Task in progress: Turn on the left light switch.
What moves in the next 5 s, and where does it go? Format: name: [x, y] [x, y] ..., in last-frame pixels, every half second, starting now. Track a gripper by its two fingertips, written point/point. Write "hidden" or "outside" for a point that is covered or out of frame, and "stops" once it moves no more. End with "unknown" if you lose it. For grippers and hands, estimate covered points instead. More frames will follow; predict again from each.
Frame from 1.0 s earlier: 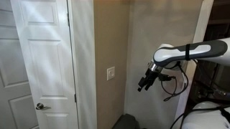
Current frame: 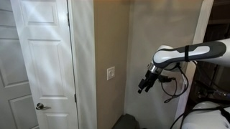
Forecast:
black robot gripper: [139, 93]/[146, 91] [138, 91]/[145, 90] [132, 87]/[138, 86] [123, 87]/[128, 85] [118, 82]/[120, 82] [115, 79]/[116, 78] [112, 76]/[113, 75] [111, 74]/[112, 74] [110, 73]/[111, 73] [115, 75]/[116, 74] [116, 76]/[117, 75]

